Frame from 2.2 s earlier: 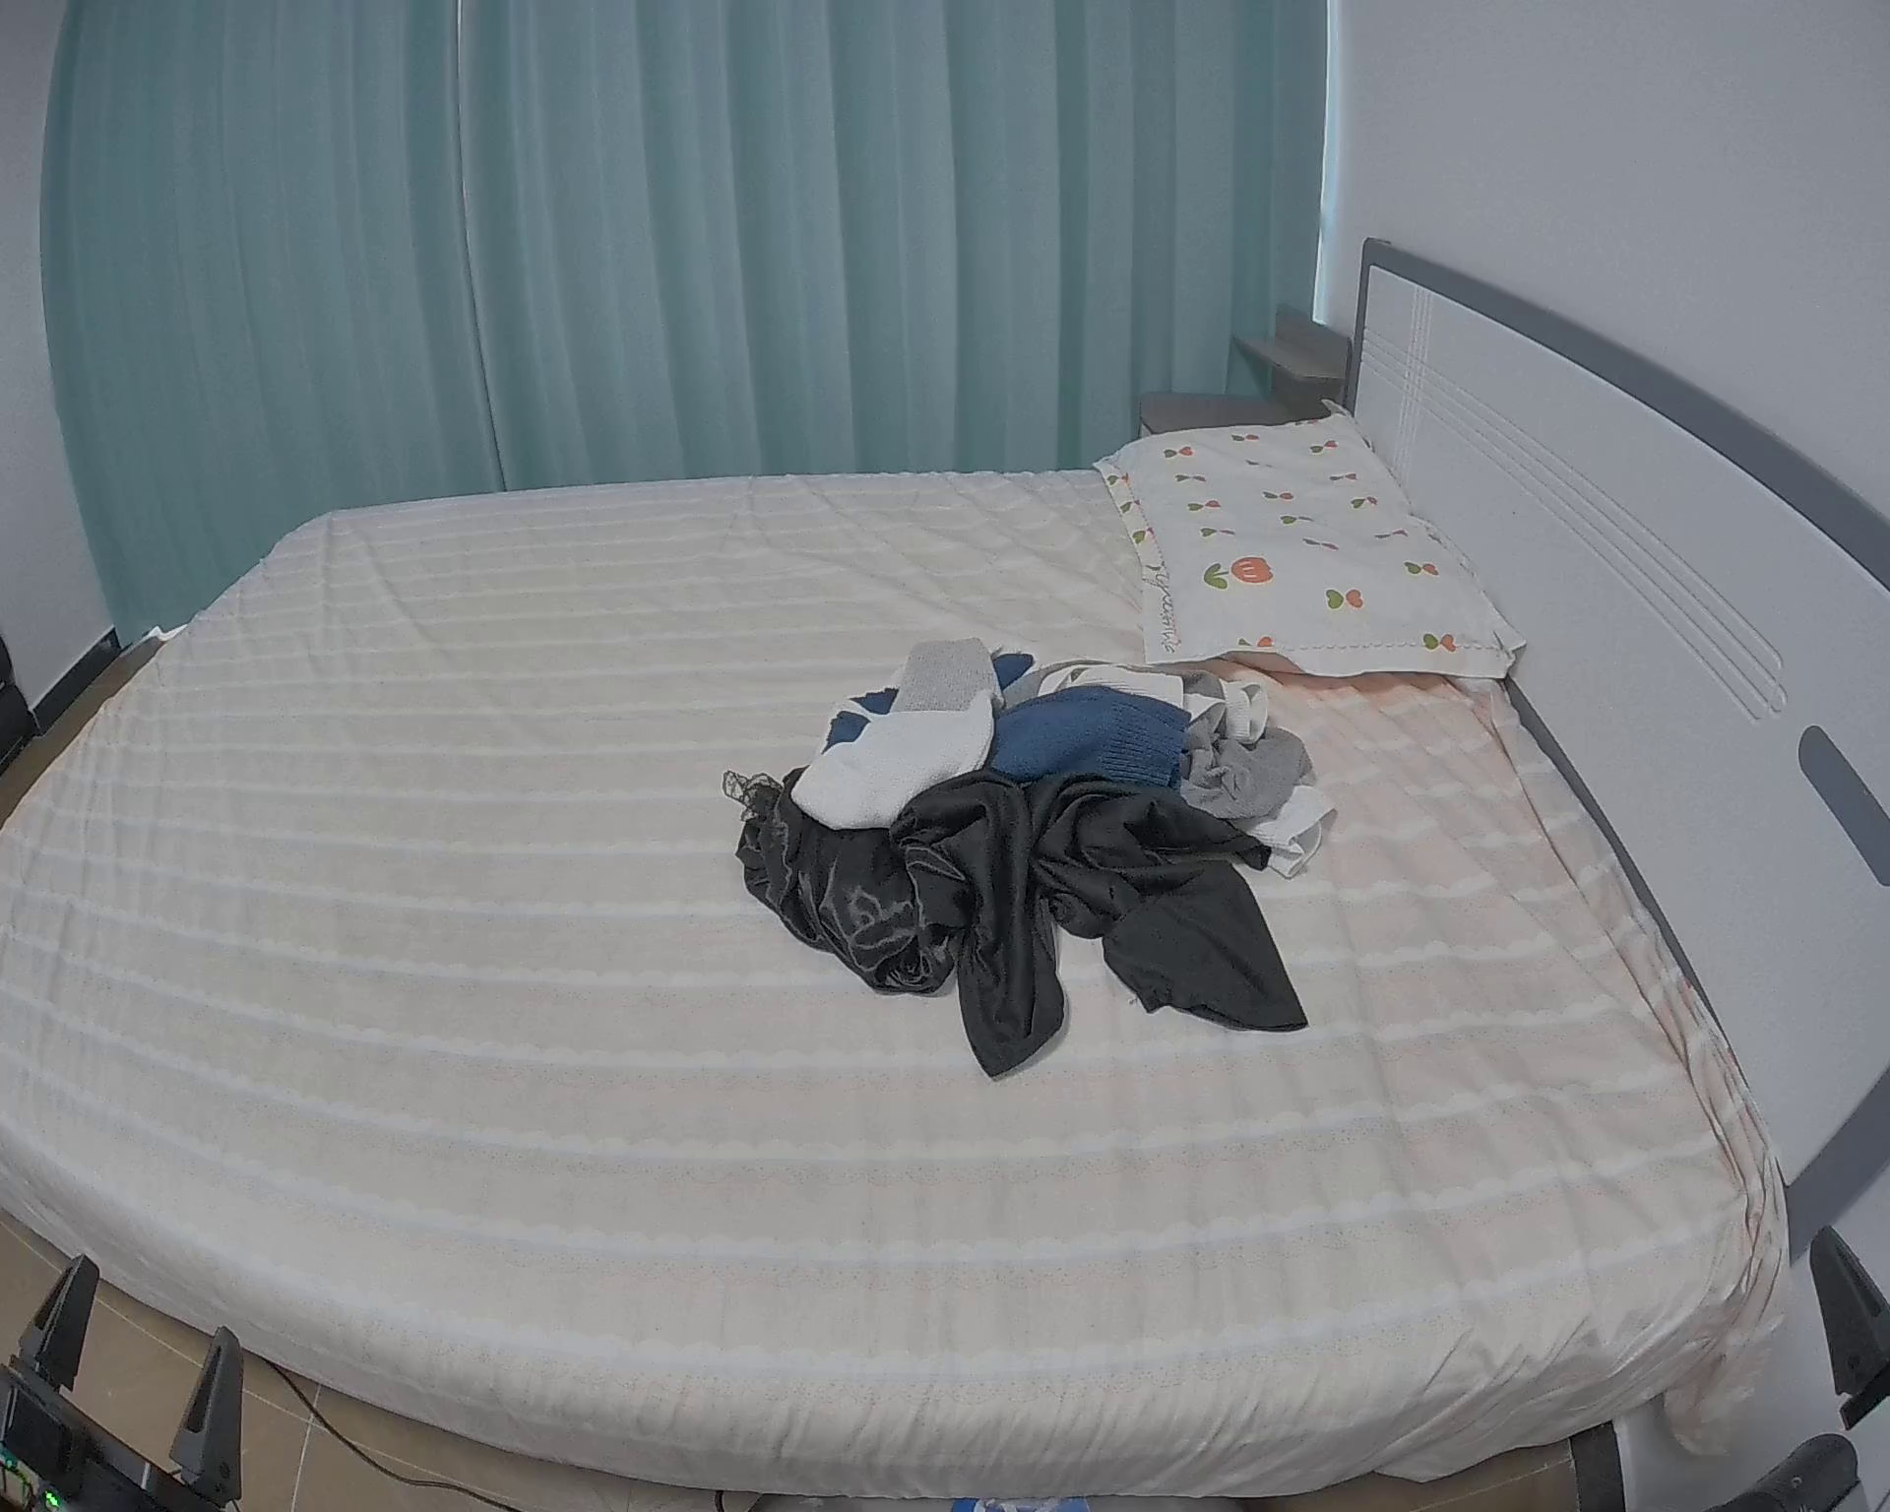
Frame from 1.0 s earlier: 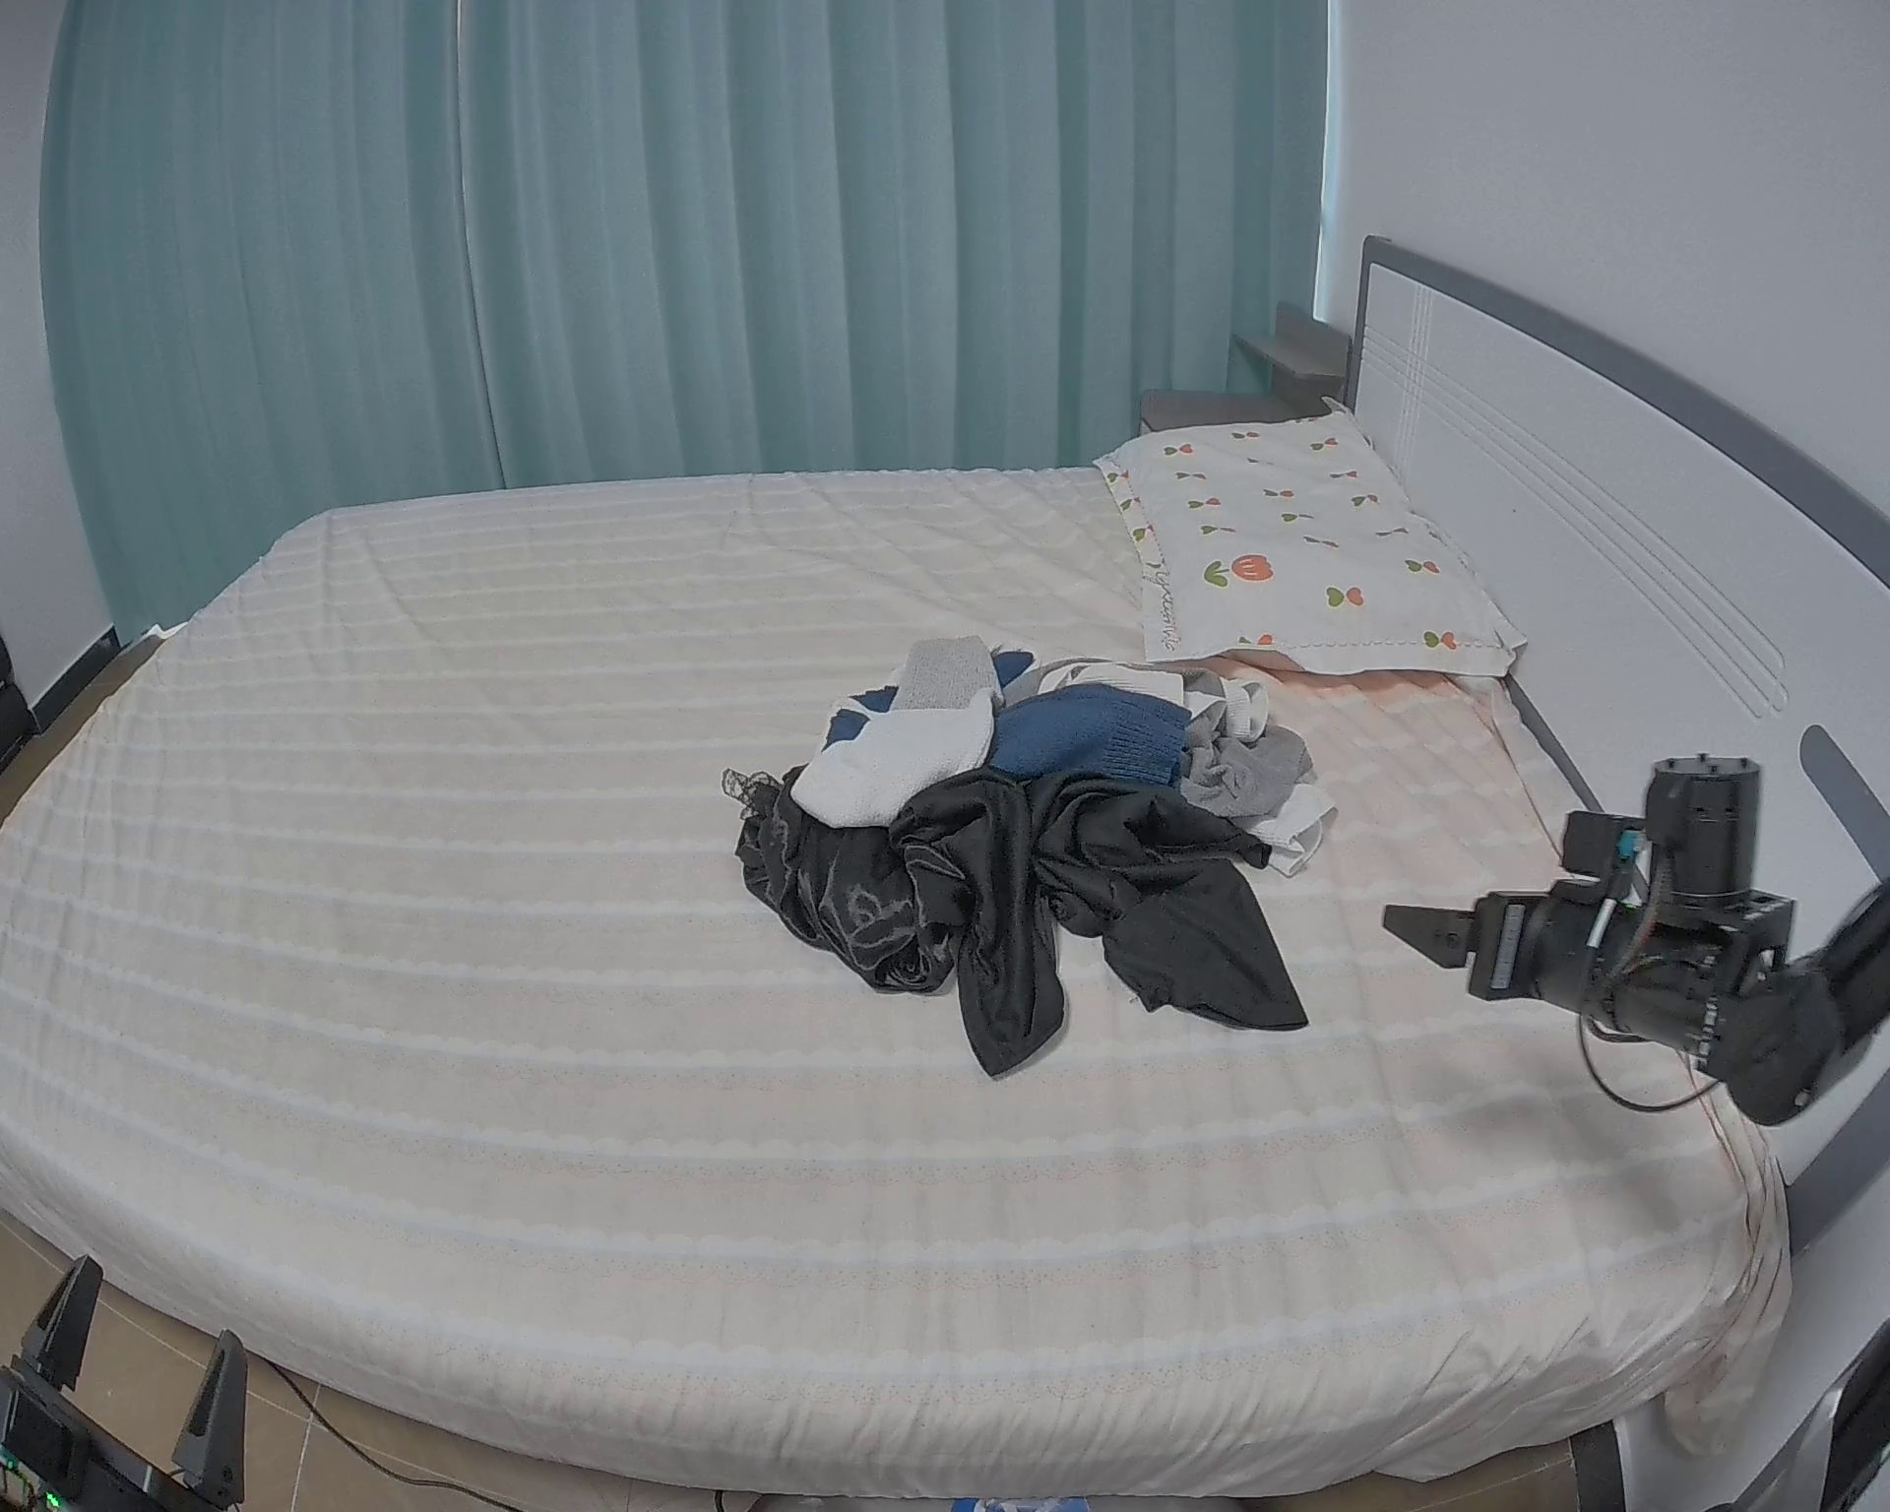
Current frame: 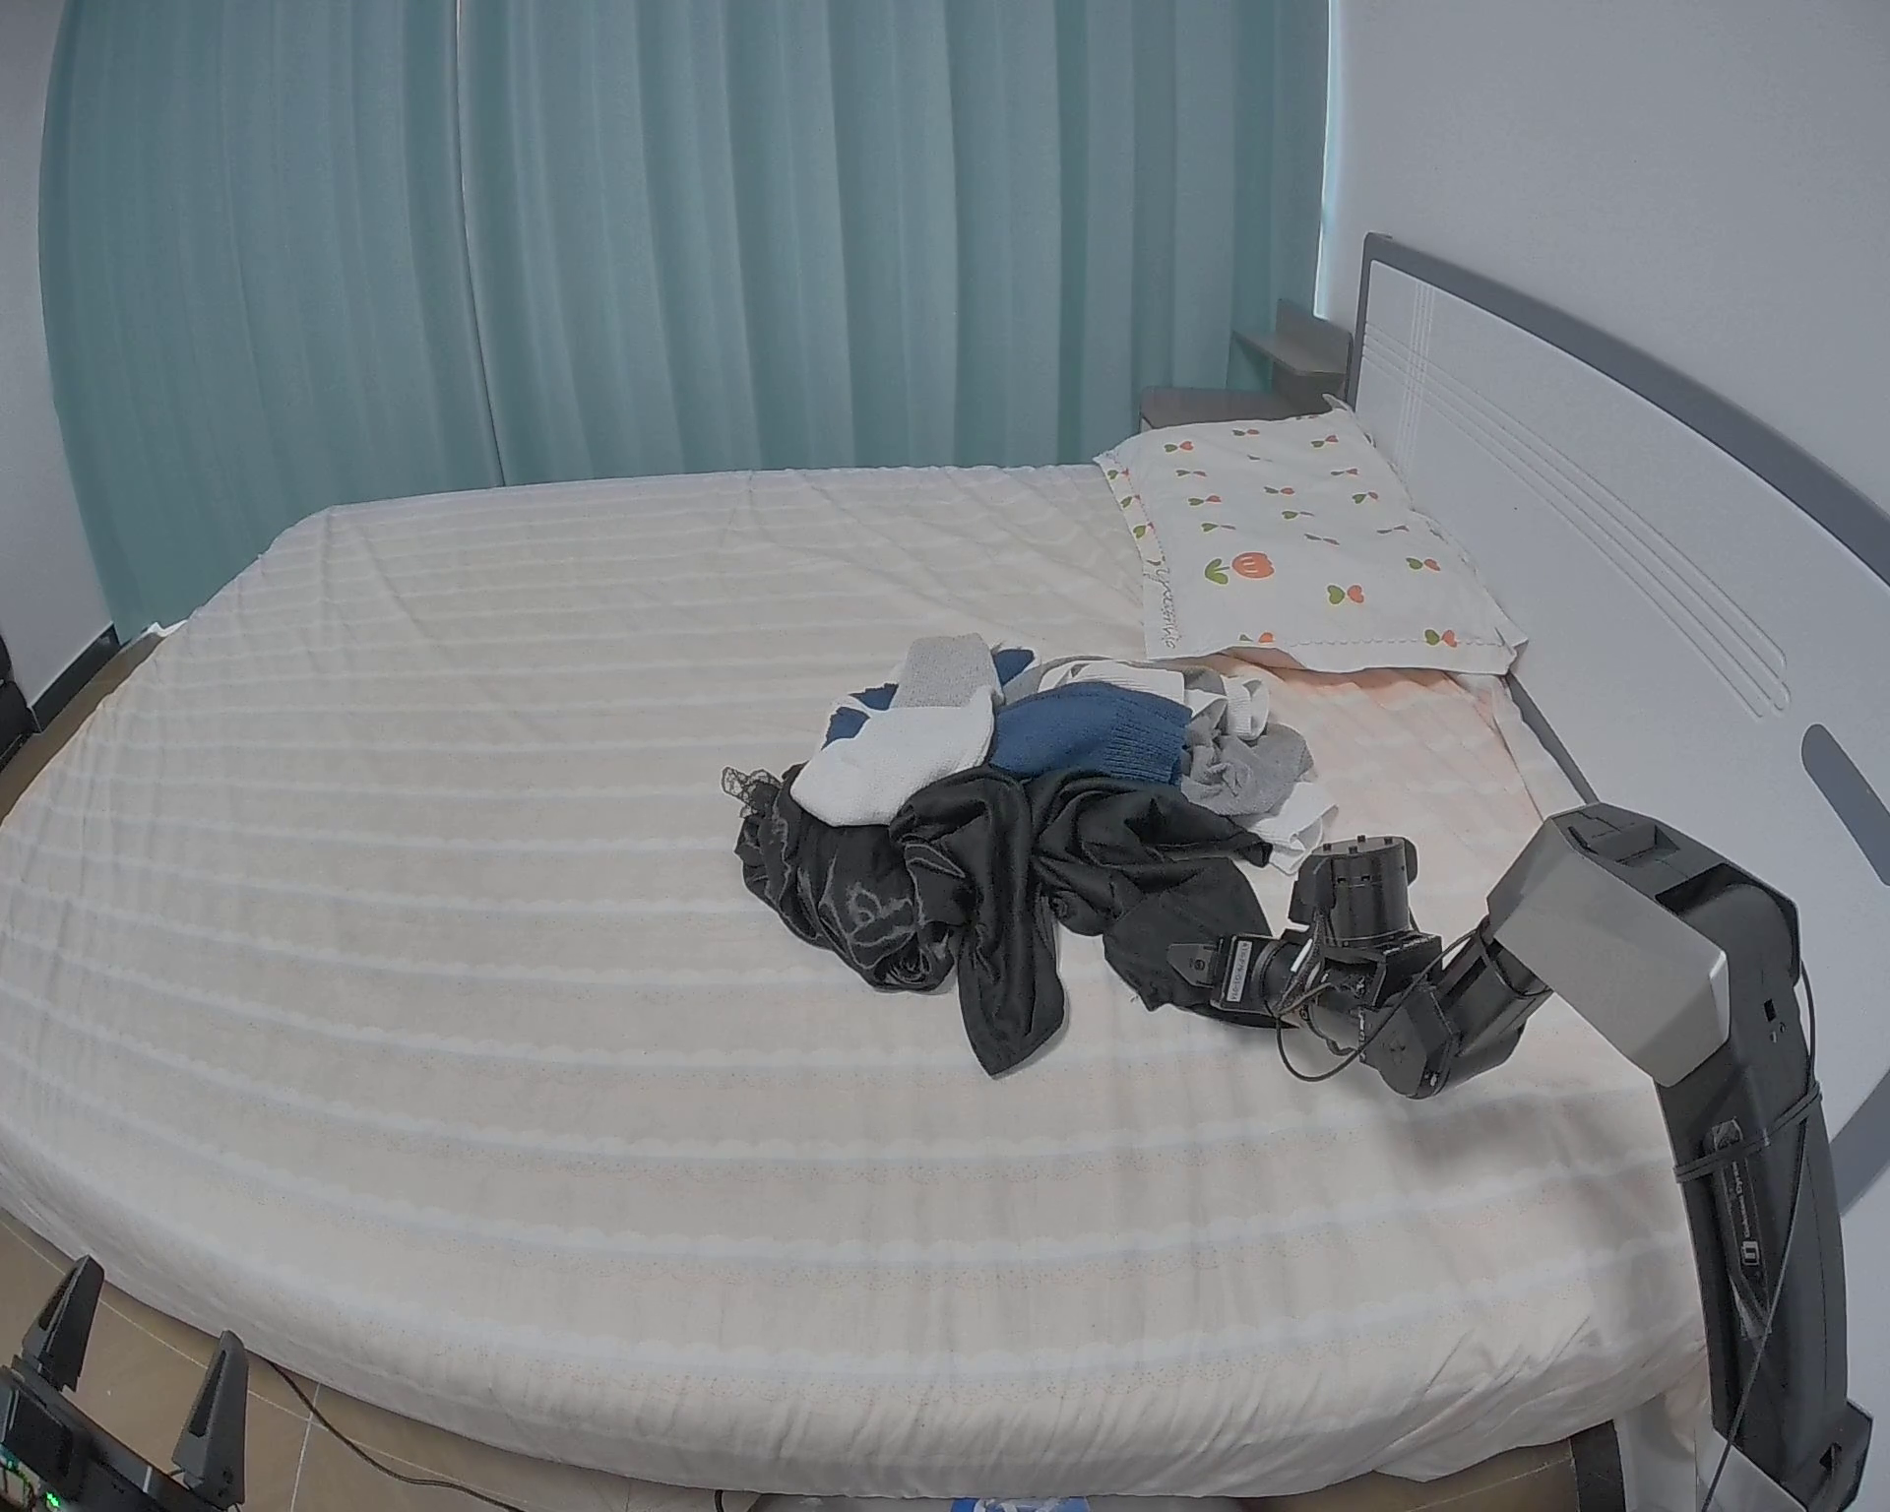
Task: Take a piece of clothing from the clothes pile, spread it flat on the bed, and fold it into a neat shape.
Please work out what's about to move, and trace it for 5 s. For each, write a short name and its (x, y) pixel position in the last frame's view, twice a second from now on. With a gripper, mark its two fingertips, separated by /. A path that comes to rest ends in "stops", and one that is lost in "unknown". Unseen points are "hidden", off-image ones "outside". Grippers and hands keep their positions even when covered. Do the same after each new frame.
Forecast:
black T-shirt: (1093, 895) (1084, 892) (1089, 907) (1105, 923) (1136, 940) (1157, 951) stops
robot's left gripper: (96, 1263)/(231, 1337) (96, 1263)/(231, 1337) (87, 1261)/(221, 1329) outside/(86, 1184) (180, 944)/(311, 973) (558, 916)/(720, 901) (863, 966)/(1000, 928) (934, 1027)/(1057, 985) (957, 1029)/(1066, 969) (1008, 1009)/(1015, 1004) (950, 1008)/(956, 1003)
robot's right gripper: (1180, 942)/(1283, 956) (1179, 975)/(1193, 976) (1233, 987)/(1239, 989) (1343, 1087)/(1349, 1089) (1393, 1114)/(1398, 1117) (1410, 1111)/(1414, 1116) (1417, 1104)/(1421, 1110) (1410, 1118)/(1414, 1123) stops

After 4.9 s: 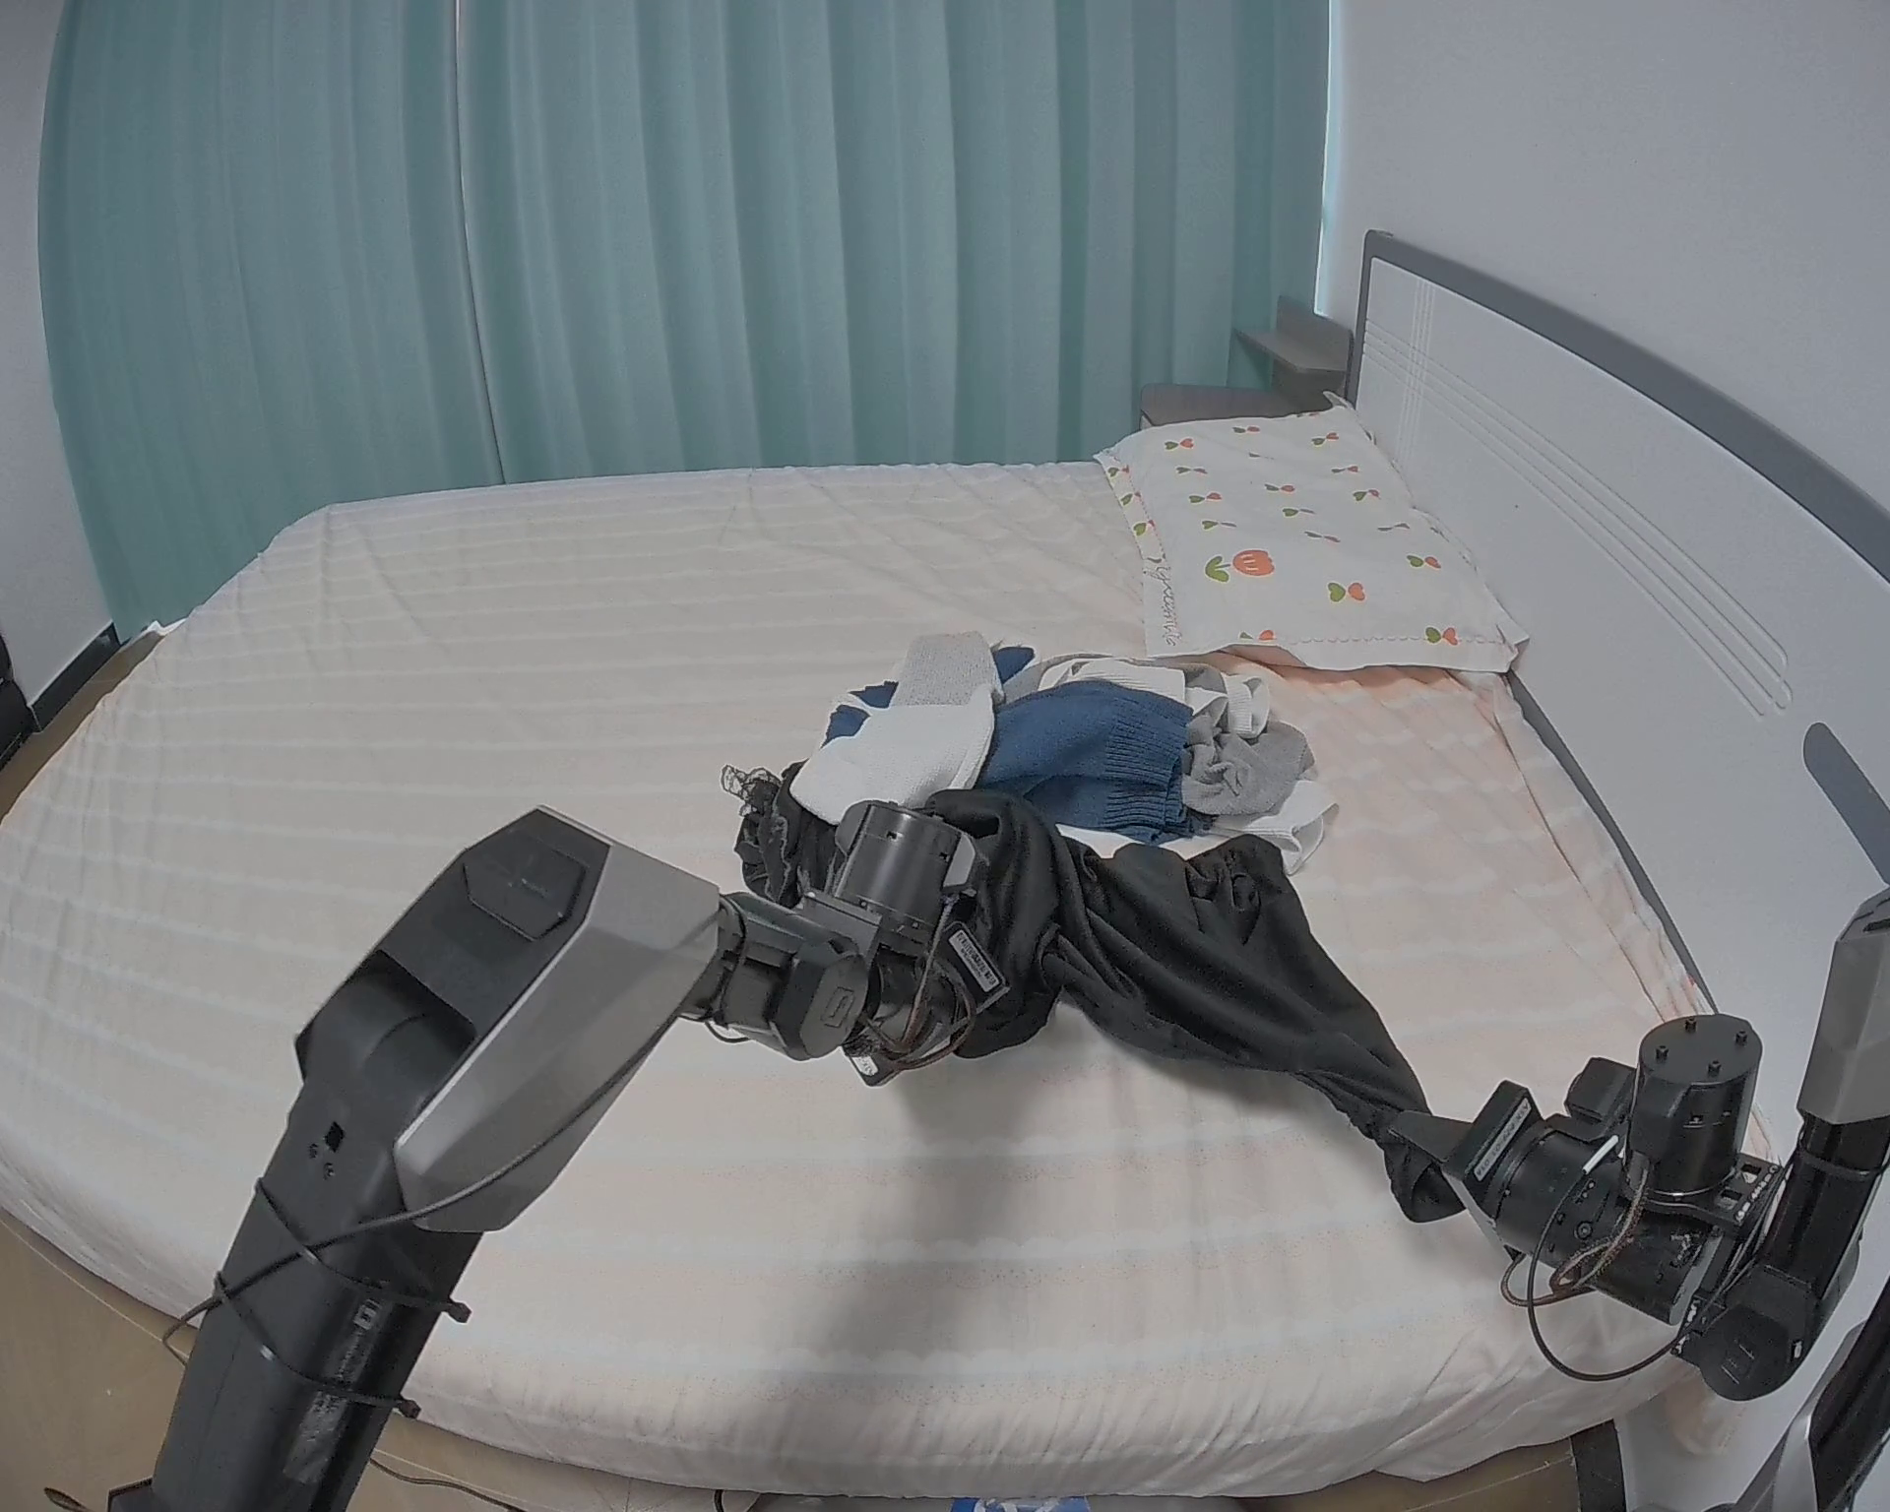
black T-shirt: (1155, 954) (1101, 969) (995, 997) (969, 1030) (985, 1044) (1003, 1049) (1012, 1054) (1010, 1053) (1010, 1049) (1024, 1055) (1025, 1071)
robot's left gripper: (959, 1012)/(965, 1007) (866, 992)/(873, 987) (686, 996)/(693, 990) (619, 1033)/(625, 1027) (631, 1083)/(637, 1077) (621, 1071)/(627, 1066) (620, 1093)/(626, 1088) (619, 1095)/(626, 1089) (614, 1087)/(620, 1082) (595, 1073)/(601, 1067) (585, 1062)/(592, 1056)
robot's right gripper: (1405, 1116)/(1409, 1122) (1367, 1061)/(1371, 1066) (1291, 899)/(1297, 903) (1273, 942)/(1278, 945) (1265, 969)/(1272, 972) (1264, 976)/(1270, 978) (1261, 981)/(1267, 984) stops

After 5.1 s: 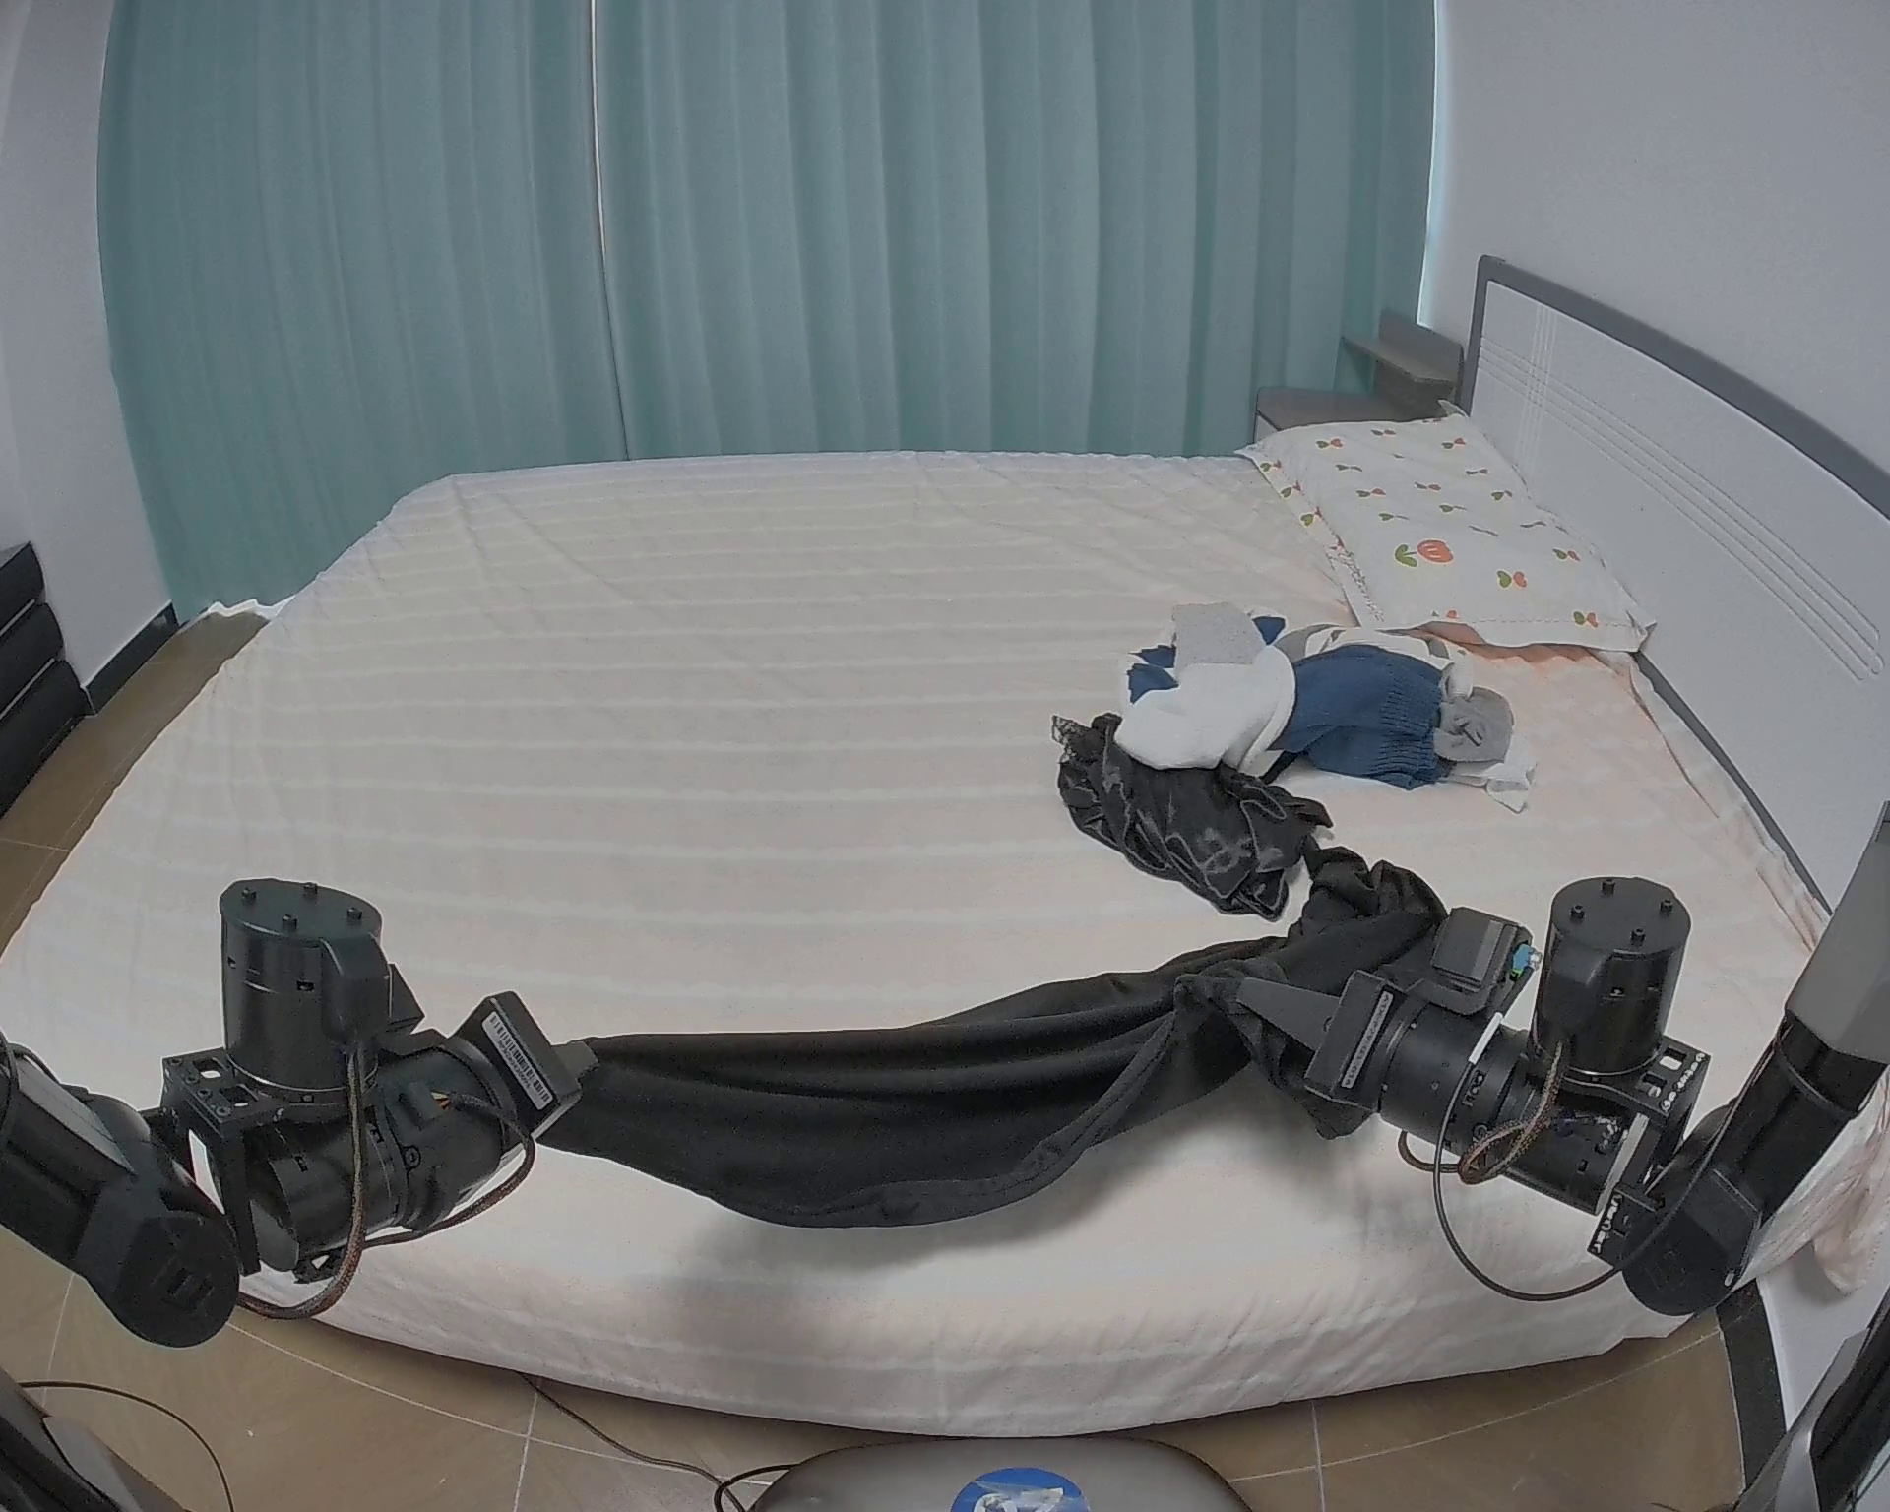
black T-shirt: (1025, 1075) (1025, 1087) (1028, 1100) (1044, 1119) (1061, 1119) (1096, 1101) (1192, 1034) (1317, 936) (1204, 925) (1112, 927) (1106, 988)
robot's left gripper: (584, 1062)/(590, 1056) (583, 1065)/(589, 1060) (583, 1065)/(589, 1060) (596, 1083)/(602, 1077) (622, 1131)/(629, 1126) (601, 1159)/(609, 1156) (547, 1009)/(555, 1004) (519, 699)/(527, 689) (621, 679)/(628, 670) (639, 733)/(645, 724) (670, 751)/(676, 744)
robot's right gripper: (1252, 981)/(1258, 983) (1253, 978)/(1258, 981) (1252, 978)/(1258, 981) (1246, 984)/(1252, 986) (1326, 1045)/(1332, 1047) (1453, 972)/(1457, 975) (1740, 439)/(1740, 451) (1721, 194)/(1724, 206) (1517, 336)/(1521, 346) (1461, 409)/(1465, 417) (1408, 473)/(1413, 480)

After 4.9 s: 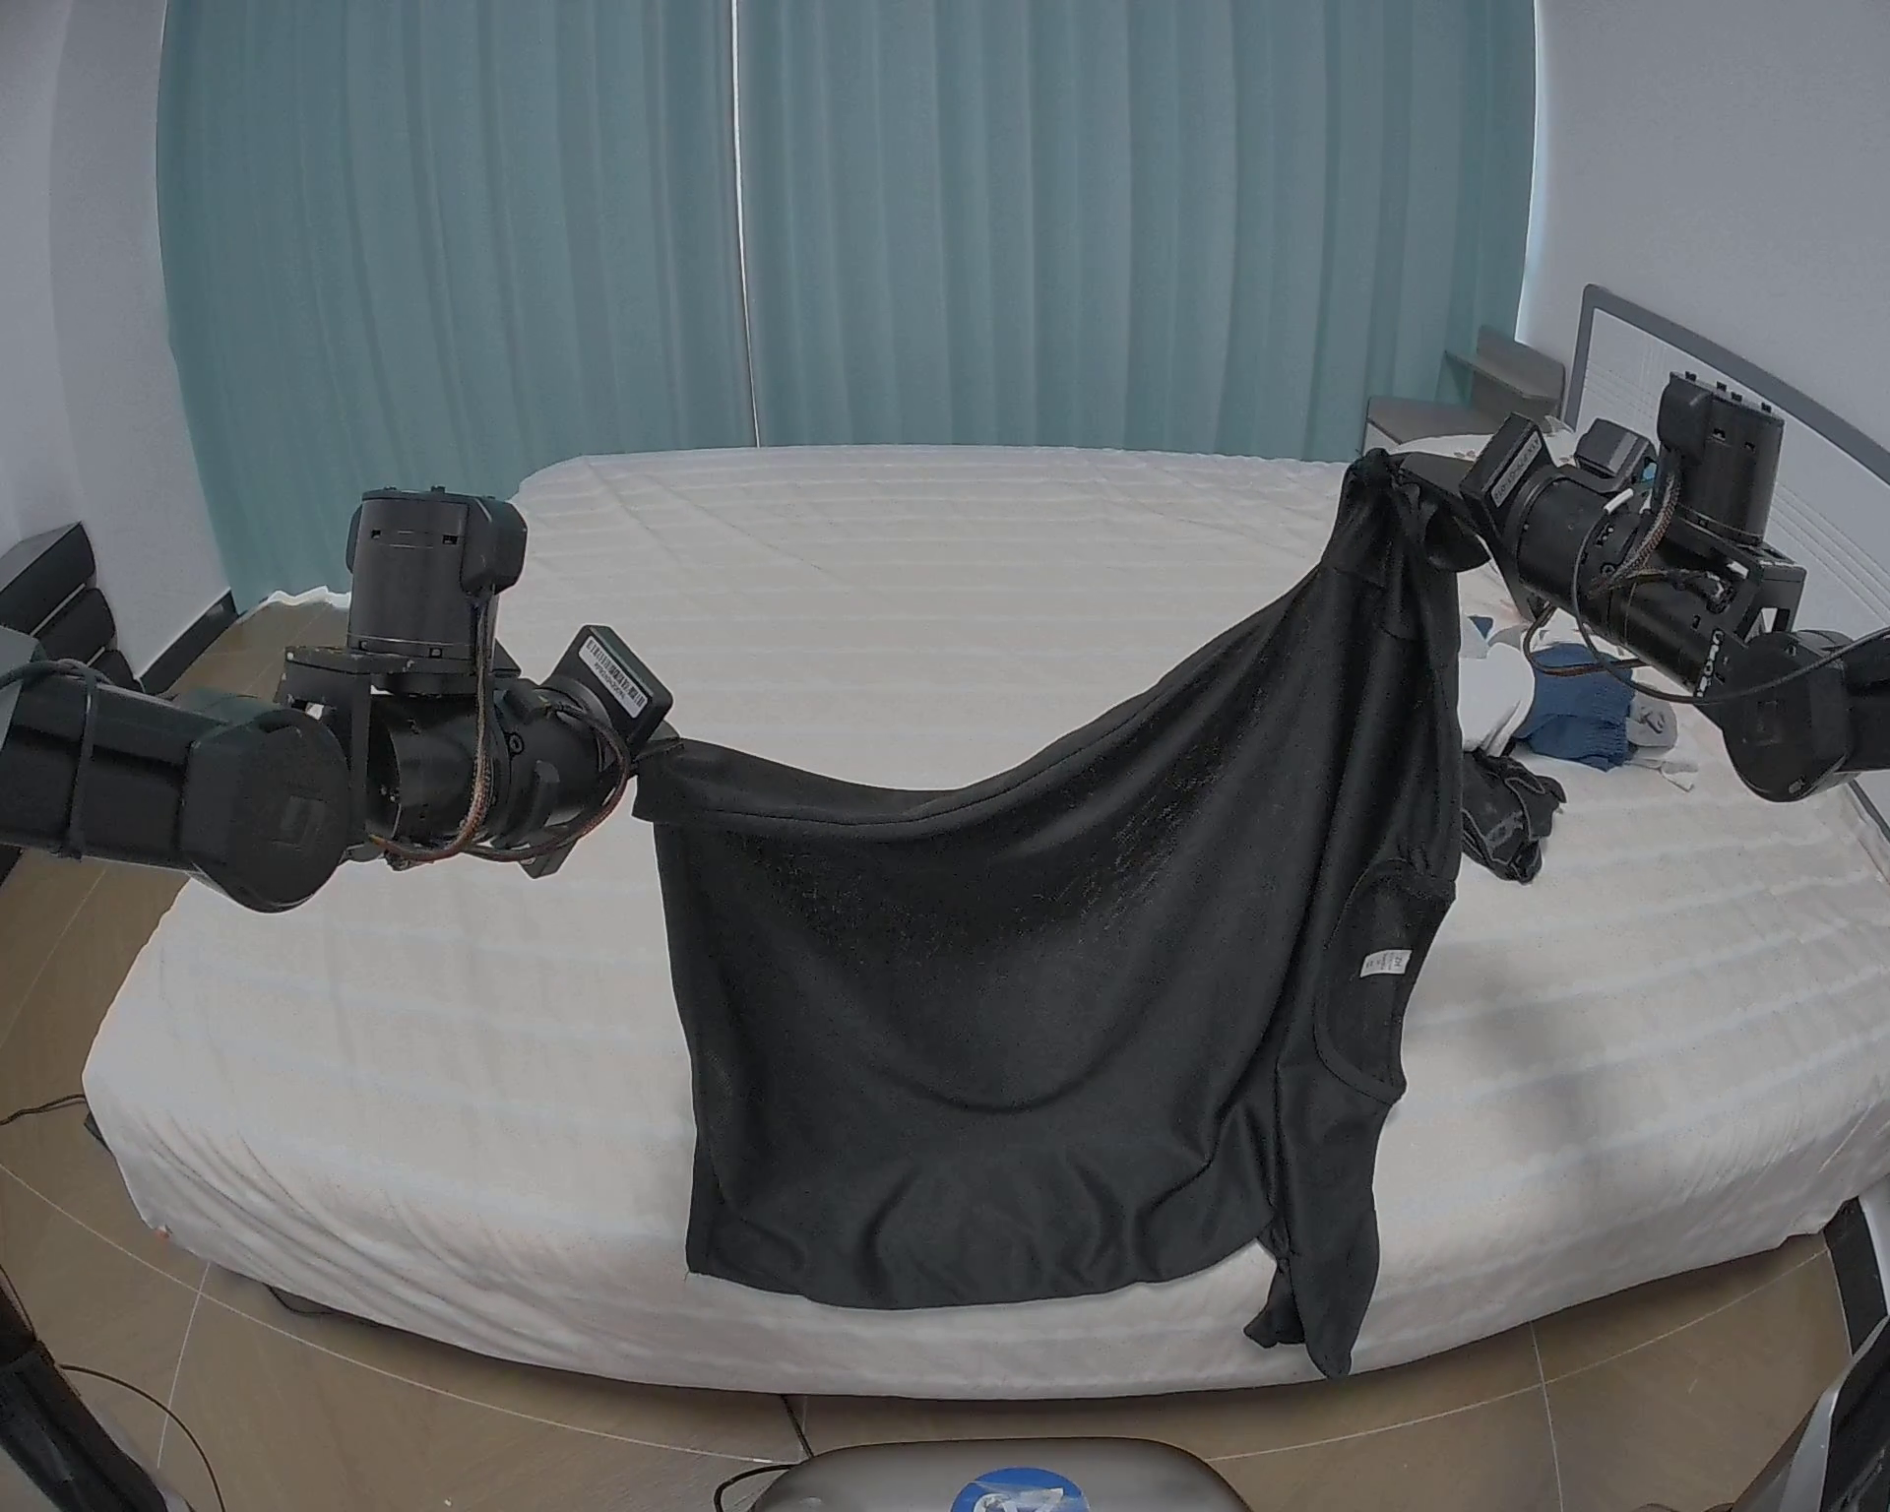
black T-shirt: (1107, 974) (1099, 1043) (1084, 1043) (1069, 1094) (1063, 1126) (1063, 1128) (1064, 1139) (1065, 1152) (1066, 1165) stops
robot's left gripper: (665, 746)/(671, 738) (690, 767)/(696, 760) (710, 757)/(715, 750) (710, 823)/(743, 773) (664, 883)/(728, 785) (635, 911)/(702, 806) (609, 1065)/(687, 954) (626, 1069)/(695, 949) (626, 1083)/(692, 965) stops
robot's right gripper: (1416, 460)/(1420, 467) (1387, 518)/(1392, 525) (1356, 553)/(1360, 559) (1294, 631)/(1331, 665) (1310, 783)/(1389, 836) (1343, 888)/(1415, 956) (1352, 902)/(1413, 984) (1324, 894)/(1391, 963) (1304, 907)/(1345, 941) (1375, 833)/(1379, 837) (1396, 830)/(1422, 858)

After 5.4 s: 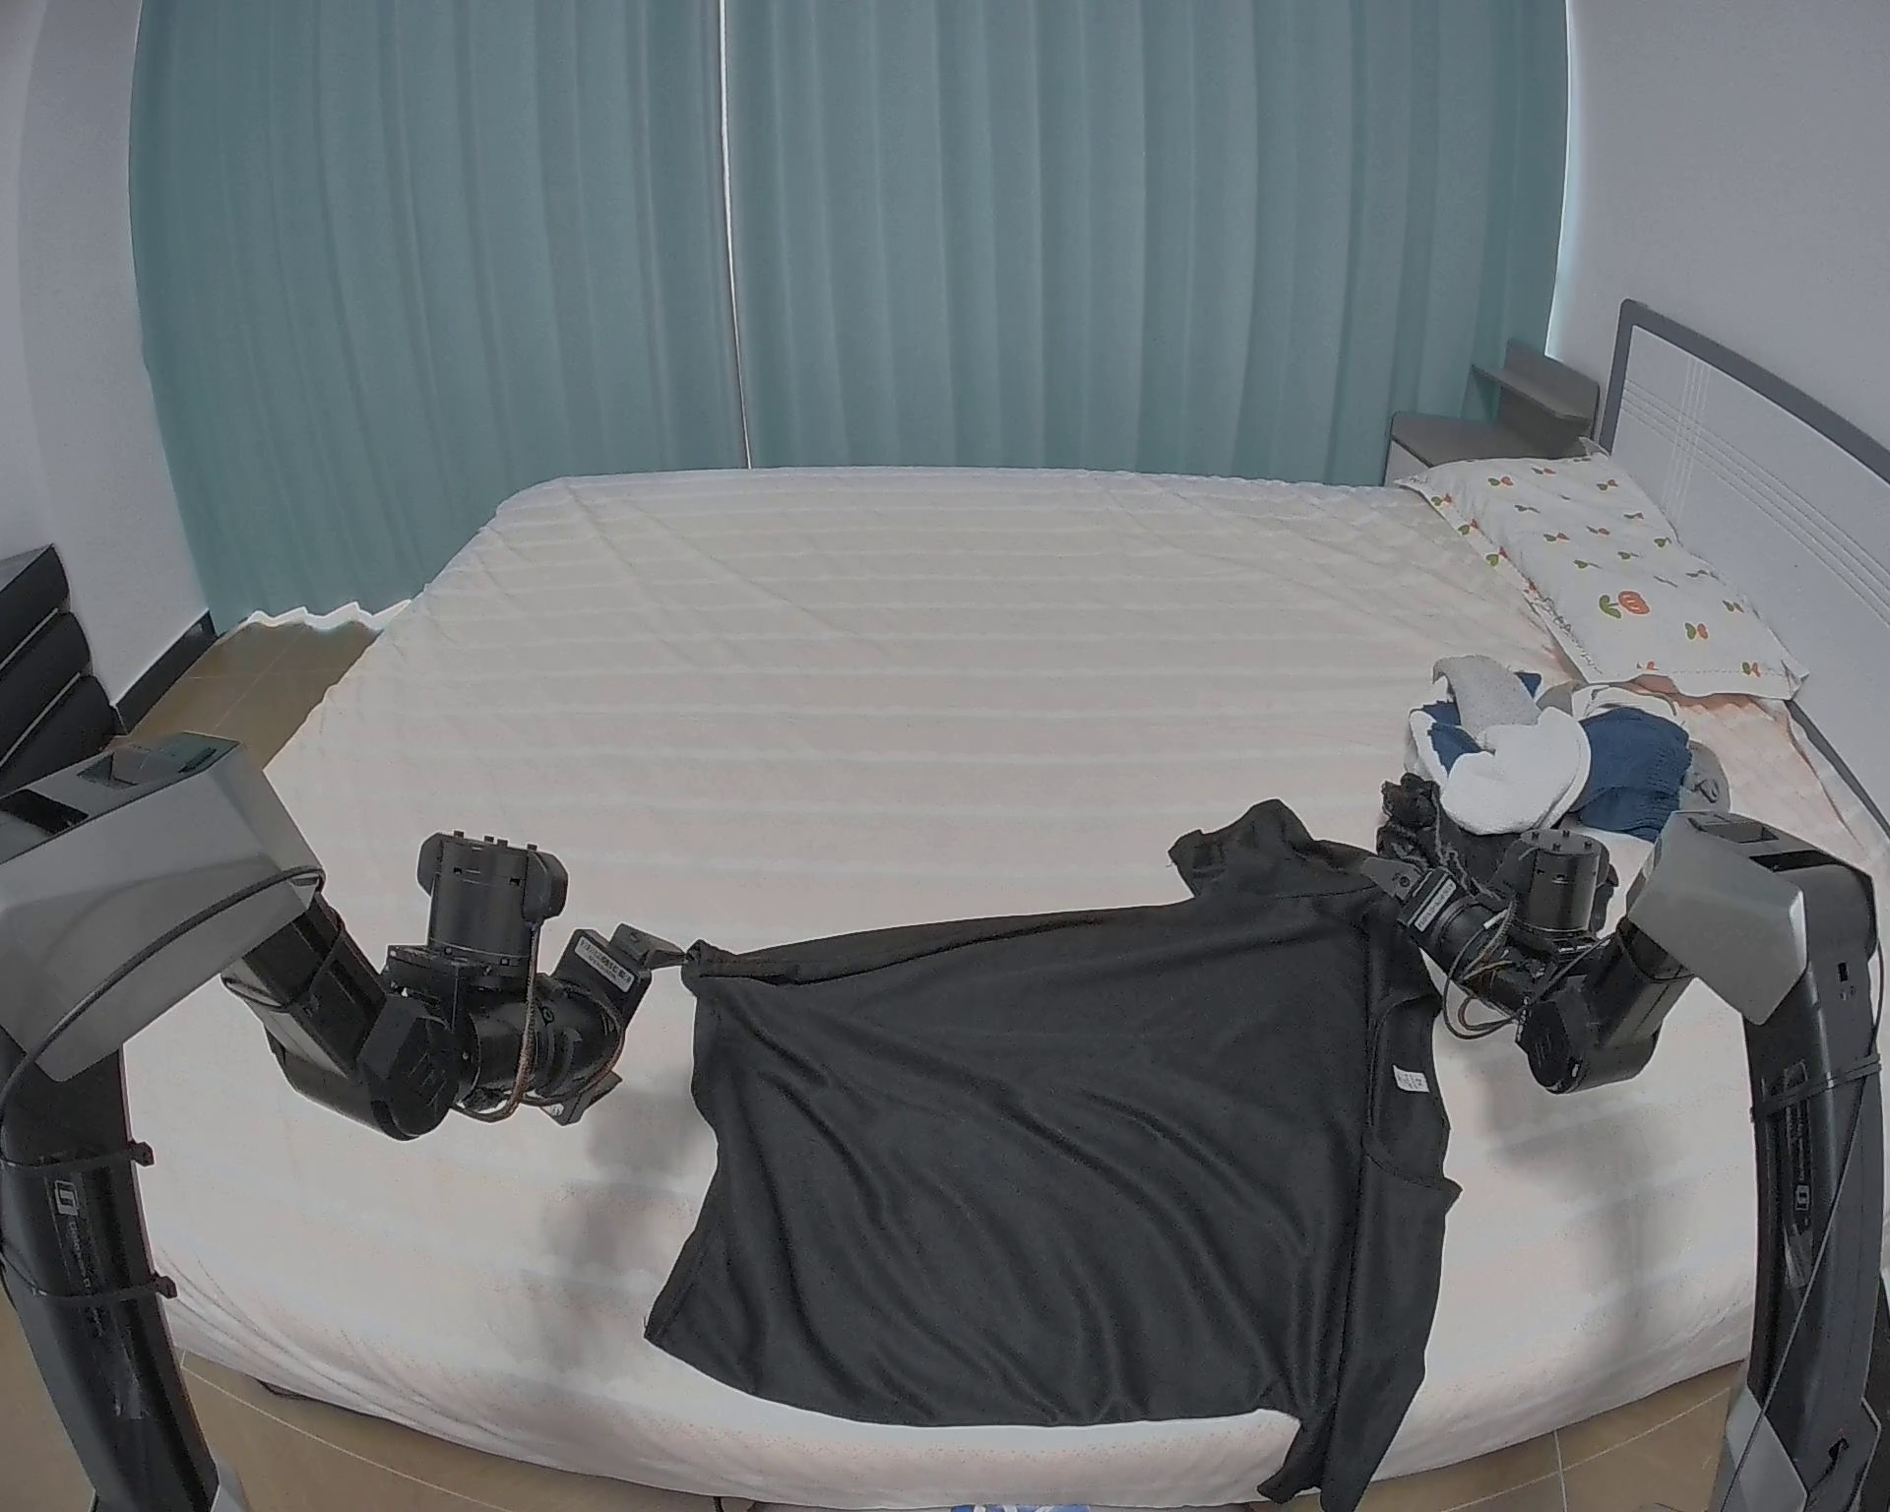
black T-shirt: (1084, 1158) (1084, 1158) (1084, 1158) (1084, 1158) (1067, 1141) (1043, 1119) stops
robot's left gripper: (619, 1072)/(681, 957) (643, 956)/(708, 845) (671, 955)/(736, 857) (685, 965)/(748, 882) (676, 883)/(679, 878) (633, 862)/(640, 850) (604, 942)/(661, 848) (614, 962)/(669, 860) stops
robot's right gripper: (1375, 860)/(1435, 925) (1404, 914)/(1457, 997) (1415, 948)/(1451, 1043) (1404, 978)/(1443, 1069) (1403, 979)/(1442, 1070) (1393, 998)/(1441, 1081) (1383, 1080)/(1451, 1141) (1355, 1124)/(1434, 1164) (1316, 1085)/(1405, 1102) (1377, 1061)/(1465, 1081) (1313, 1098)/(1407, 1109)

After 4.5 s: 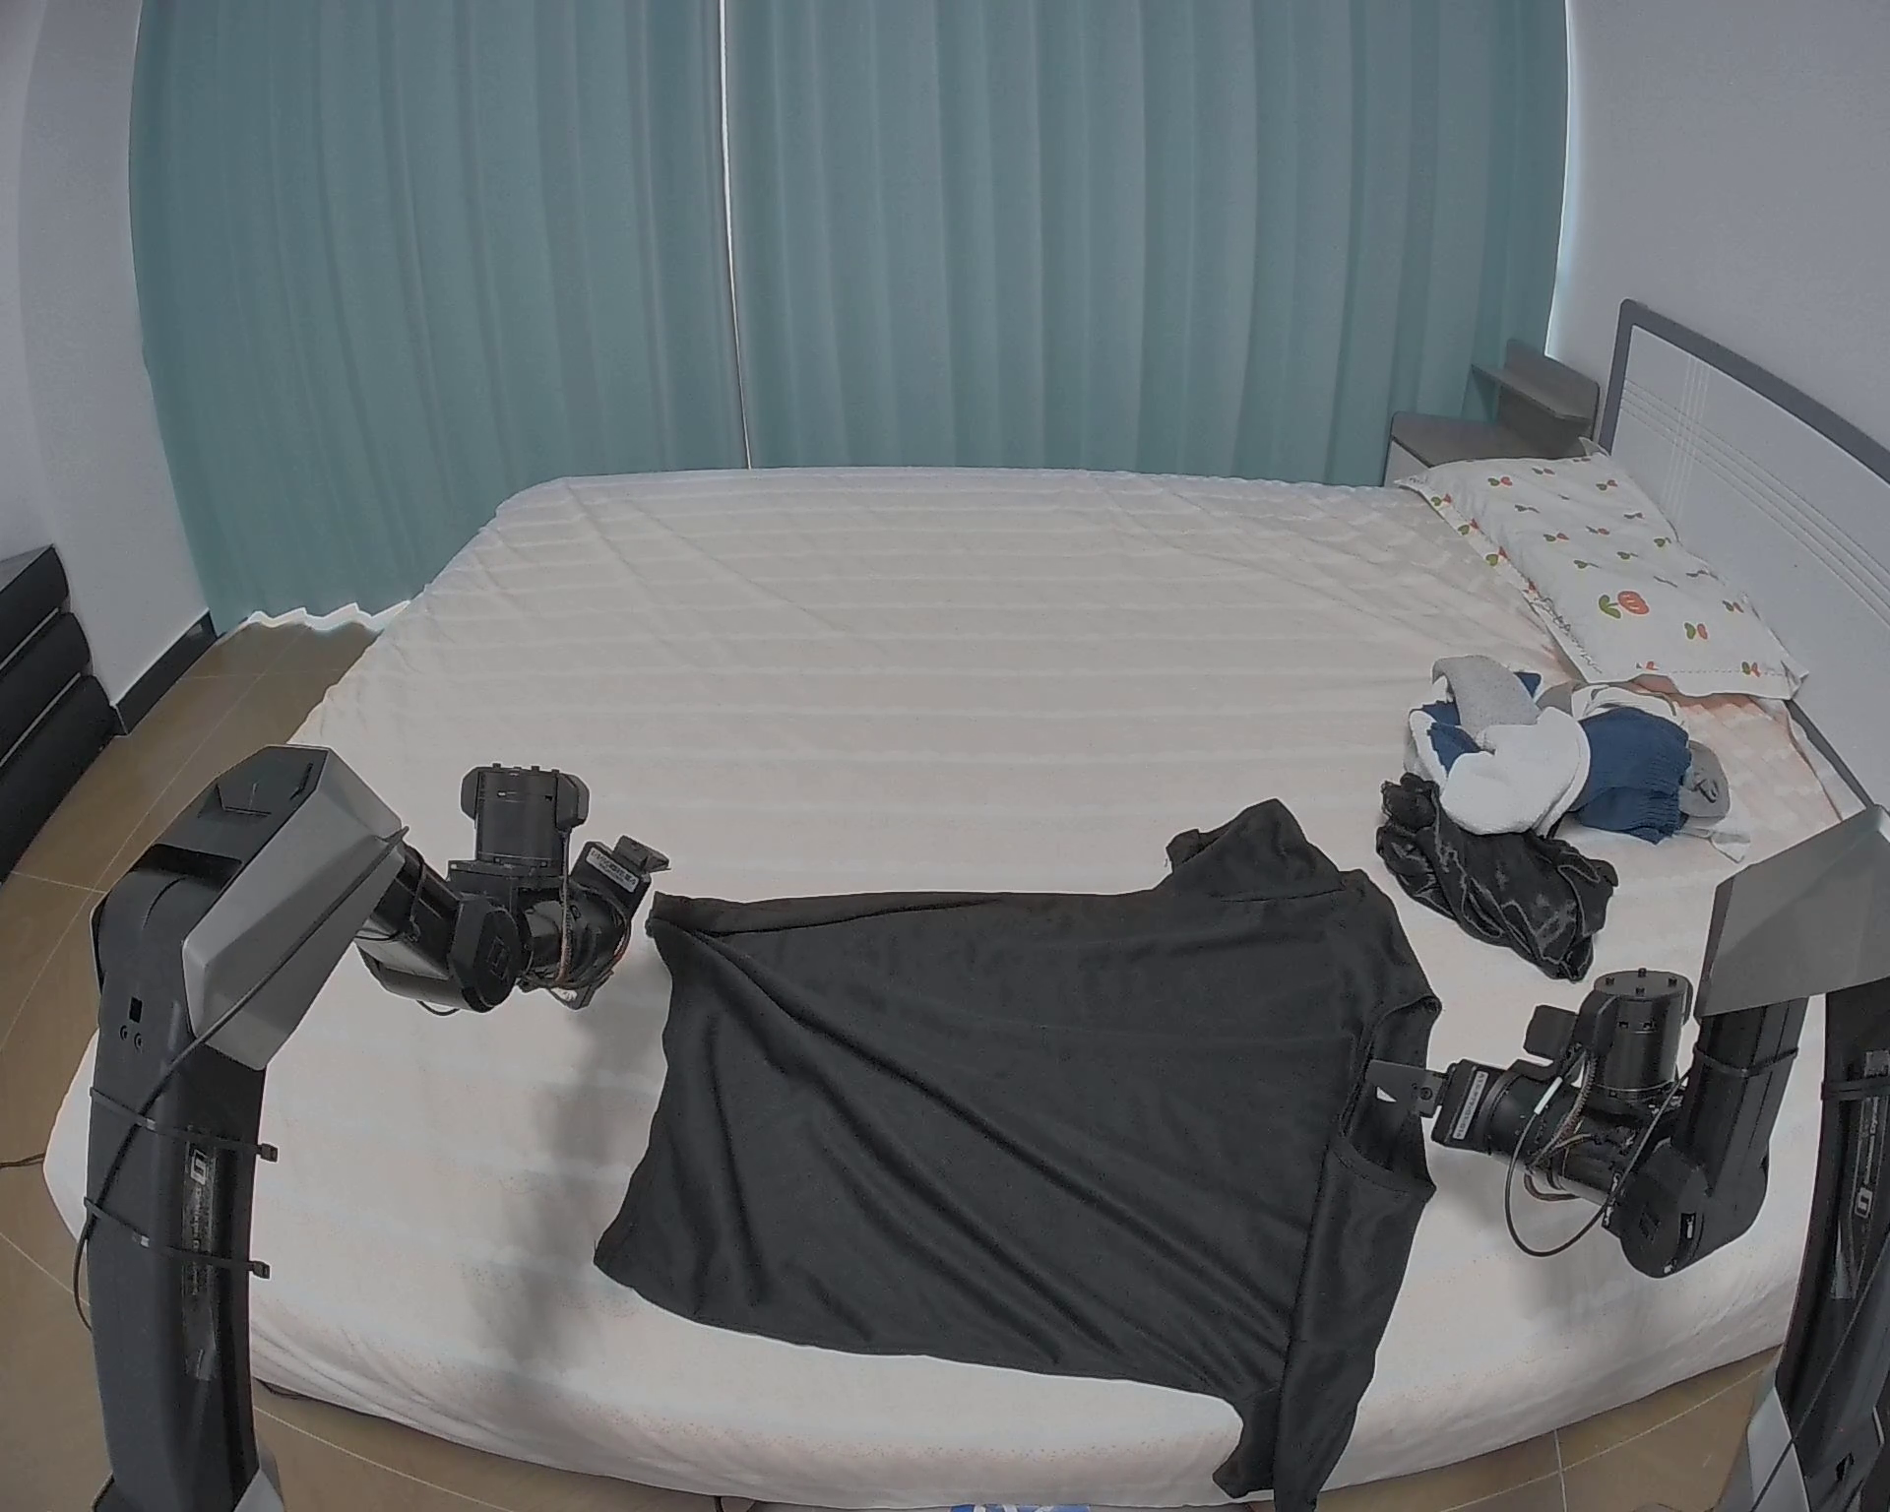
robot's right gripper: (1377, 1061)/(1465, 1081) (1313, 1098)/(1407, 1109) (1340, 1144)/(1414, 1156) (1420, 1138)/(1425, 1139) (1408, 1128)/(1448, 1142) (1346, 1132)/(1418, 1148) (1413, 1166)/(1417, 1167) (1423, 1151)/(1460, 1162) (1380, 1158)/(1433, 1168) (1449, 1170)/(1452, 1171) (1476, 1141)/(1480, 1142)

